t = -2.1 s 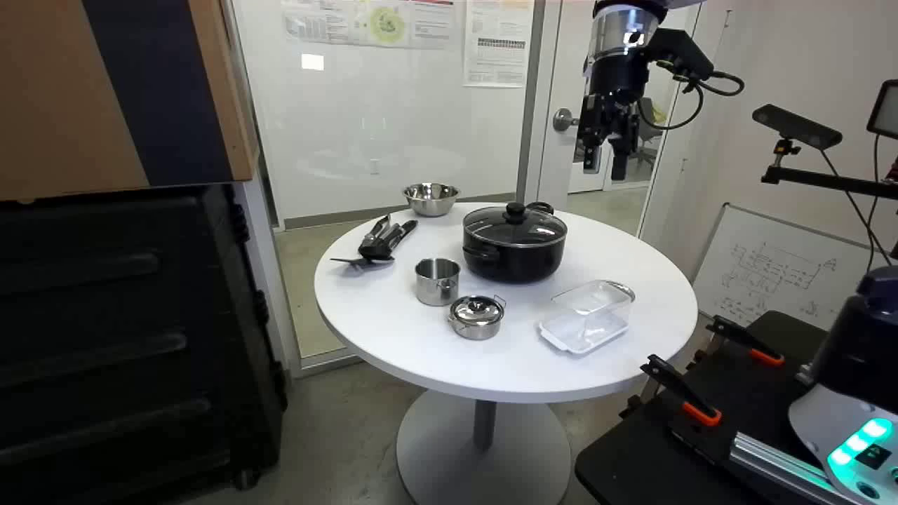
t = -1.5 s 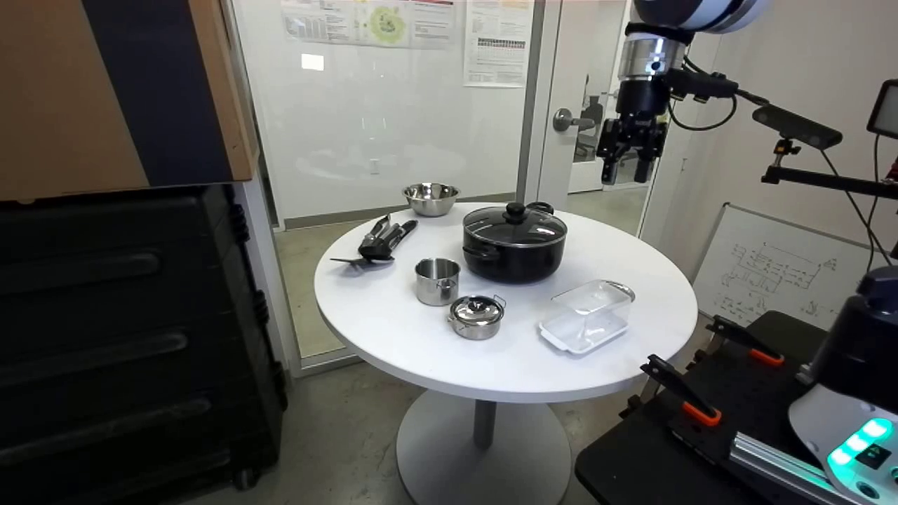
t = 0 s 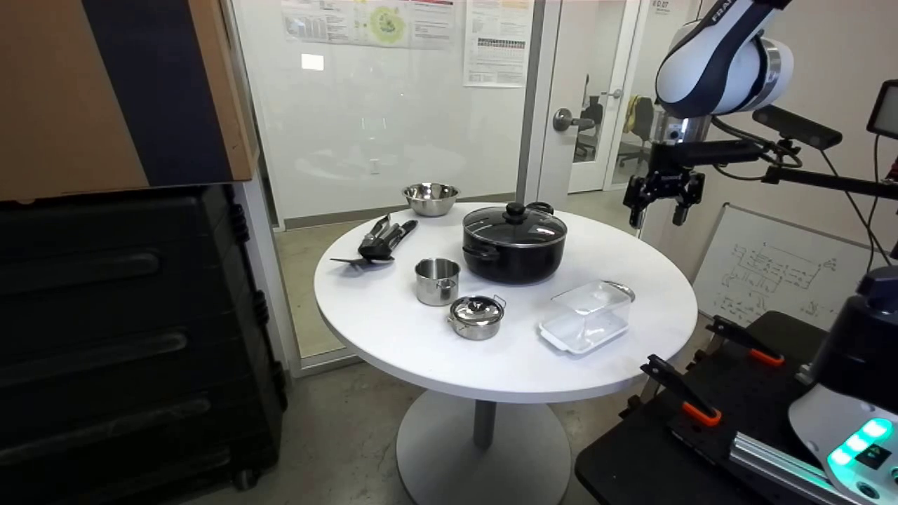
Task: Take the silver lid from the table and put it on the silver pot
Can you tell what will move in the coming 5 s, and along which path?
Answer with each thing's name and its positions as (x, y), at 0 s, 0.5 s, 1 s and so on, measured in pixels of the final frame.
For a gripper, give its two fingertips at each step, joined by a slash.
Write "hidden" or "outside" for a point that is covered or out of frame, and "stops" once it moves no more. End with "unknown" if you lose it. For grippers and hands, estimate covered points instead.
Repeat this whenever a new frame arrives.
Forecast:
gripper: (675, 224)/(636, 228) (665, 244)/(626, 247) (653, 259)/(614, 261) (641, 269)/(603, 271) (632, 276)/(594, 278) (626, 283)/(589, 285) (624, 285)/(588, 286) (625, 286)/(591, 287) (614, 289)/(602, 290) (608, 288)/(607, 288) (623, 271)/(622, 271)

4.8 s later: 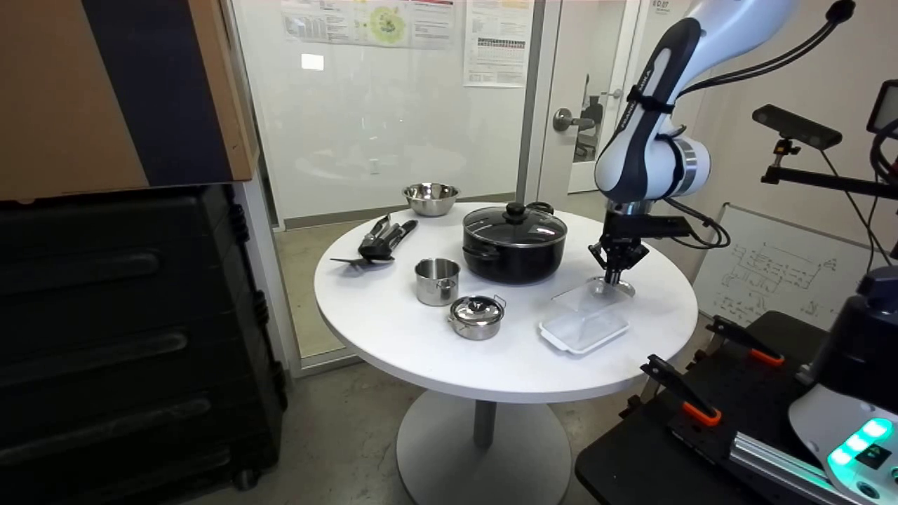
small silver lid: (612, 288) (600, 263) (589, 238) (563, 212) (516, 187) (514, 192) (493, 201) (461, 220) (440, 235) (429, 248) (429, 255)
gripper: (611, 285)/(610, 285) (646, 242)/(645, 242) (621, 217)/(620, 217) (558, 214)/(558, 214) (518, 185)/(517, 185) (518, 187)/(517, 187) (496, 197)/(495, 198) (460, 216)/(459, 217) (440, 233)/(440, 233) (427, 247)/(426, 247) (433, 251)/(432, 252)

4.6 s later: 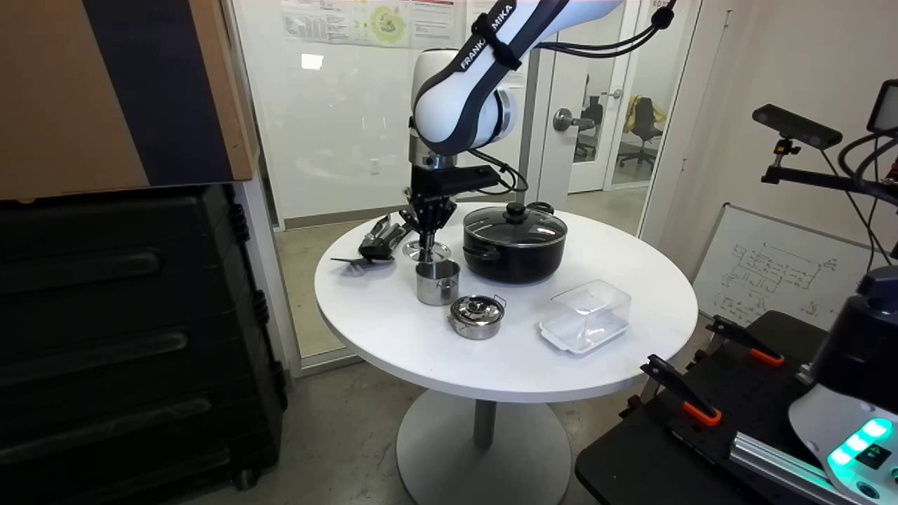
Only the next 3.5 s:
small silver lid: (427, 251) (429, 256) (432, 261) (434, 263) stops
gripper: (427, 249)/(426, 249) (434, 252)/(433, 252) (432, 258)/(432, 258) (437, 262)/(436, 263) (438, 263)/(438, 263) (438, 264)/(438, 264) (446, 261)/(430, 266) (448, 244)/(414, 254)

